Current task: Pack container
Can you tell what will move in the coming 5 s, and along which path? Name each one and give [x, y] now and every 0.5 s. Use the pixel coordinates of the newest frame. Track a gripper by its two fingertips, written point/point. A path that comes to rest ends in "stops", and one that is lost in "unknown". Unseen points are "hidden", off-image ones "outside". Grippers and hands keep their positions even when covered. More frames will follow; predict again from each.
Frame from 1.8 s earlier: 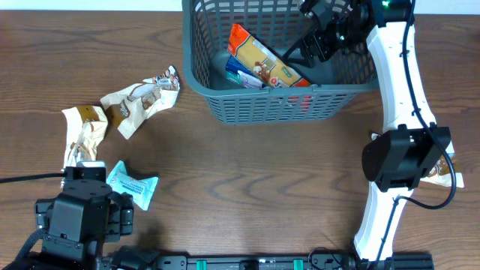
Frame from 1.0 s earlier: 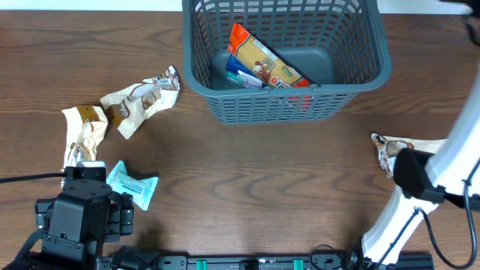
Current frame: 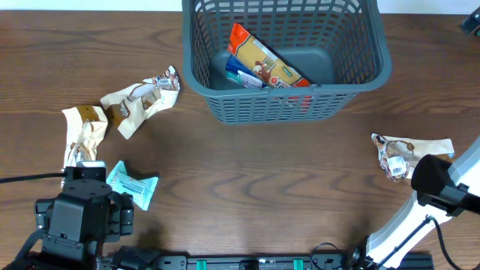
robot's right gripper: [473, 24]/outside [459, 94]/[477, 135] [450, 146]/[469, 188] [442, 147]/[451, 188] [431, 150]/[429, 188] [418, 152]/[414, 187] [416, 154]/[409, 187] [421, 155]/[411, 188] [423, 157]/[414, 190] [418, 162]/[411, 195] [416, 170]/[412, 187]

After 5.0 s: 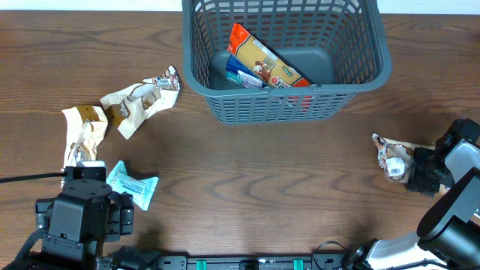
beige and brown snack pouch: [414, 162] [415, 149] [407, 100] [393, 53] [370, 17] [331, 30] [317, 40] [318, 43] [305, 51] stops
robot's left gripper: [67, 199]/[122, 197] [67, 199]/[122, 197] [67, 199]/[122, 197] [68, 199]/[122, 197] [67, 199]/[122, 197] [67, 199]/[122, 197] [67, 199]/[122, 197] [67, 199]/[122, 197] [68, 199]/[122, 197] [68, 193]/[123, 191] [66, 139]/[124, 132]
robot's right gripper: [416, 170]/[412, 187] [414, 163]/[414, 164] [444, 86]/[443, 87] outside outside [331, 3]/[331, 3] [320, 27]/[321, 28] [320, 36]/[324, 38] [315, 27]/[331, 35] outside outside

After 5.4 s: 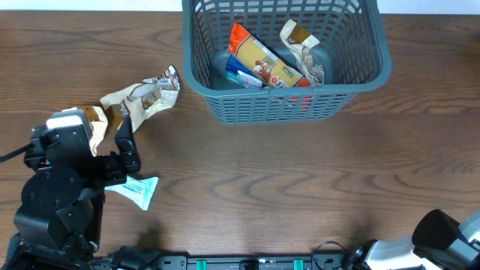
robot's left gripper: [67, 127]/[126, 120] [87, 74]/[146, 77] [105, 47]/[154, 55] [44, 67]/[89, 50] [24, 94]/[65, 69] [22, 129]/[67, 113] [28, 120]/[73, 113] [54, 136]/[92, 132] [54, 135]/[92, 131] [57, 131]/[95, 126] [47, 124]/[88, 119]

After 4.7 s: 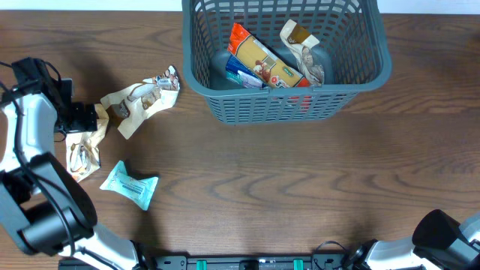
beige and brown snack pouch: [85, 143] [85, 143] [85, 143] [85, 143] [85, 143] [85, 143] [83, 140] [79, 84] [154, 22] [258, 24] [260, 45]
robot's left gripper: [53, 127]/[91, 123] [52, 125]/[92, 120] [46, 132]/[87, 127] [49, 138]/[87, 132] [64, 148]/[99, 141] [69, 153]/[103, 145] [83, 146]/[84, 145] [77, 100]/[78, 100] [164, 8]/[165, 8] [254, 17]/[255, 17] [253, 36]/[262, 41]

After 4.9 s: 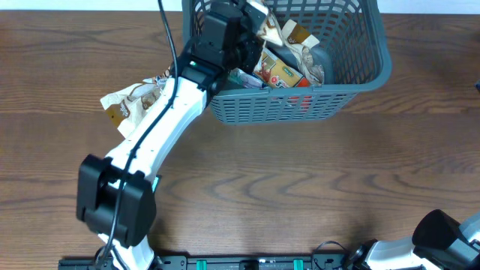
beige and brown snack pouch: [263, 36] [251, 79] [259, 85] stops
beige and brown snack pouch: [140, 101] [140, 101] hidden [140, 101] [140, 101] [140, 101] [141, 102] [142, 104] [143, 104] [133, 94] [109, 50]
robot's left gripper: [255, 35]/[262, 40] [238, 31]/[259, 43] outside [54, 44]/[112, 54] [106, 69]/[143, 81] [121, 86]/[151, 101] [128, 77]/[154, 95] [135, 90]/[159, 107] [141, 100]/[160, 113] [148, 96]/[150, 97] [61, 28]/[63, 28]

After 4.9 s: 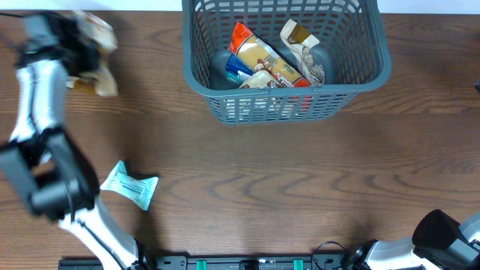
beige and brown snack pouch: [302, 52] [302, 52] [302, 52] [300, 53] [291, 53] [282, 53] stops
beige and brown snack pouch: [259, 85] [259, 85] [259, 85] [257, 86] [248, 89] [239, 93] stops
beige and brown snack pouch: [91, 55] [181, 29] [250, 20] [263, 35] [243, 54] [223, 72] [219, 72] stops
grey plastic basket: [285, 54] [285, 54] [285, 54] [283, 54] [271, 55] [259, 56] [254, 57] stops
orange spaghetti packet: [268, 61] [268, 61] [268, 61] [266, 61] [257, 62] [247, 64] stops
robot's left gripper: [85, 50]/[87, 50] outside [266, 10]/[268, 12] [262, 31]/[264, 32] [231, 24]/[258, 36] outside outside/[149, 5] [25, 99]/[77, 73] [34, 166]/[76, 129] [73, 200]/[93, 157] [120, 207]/[132, 169]

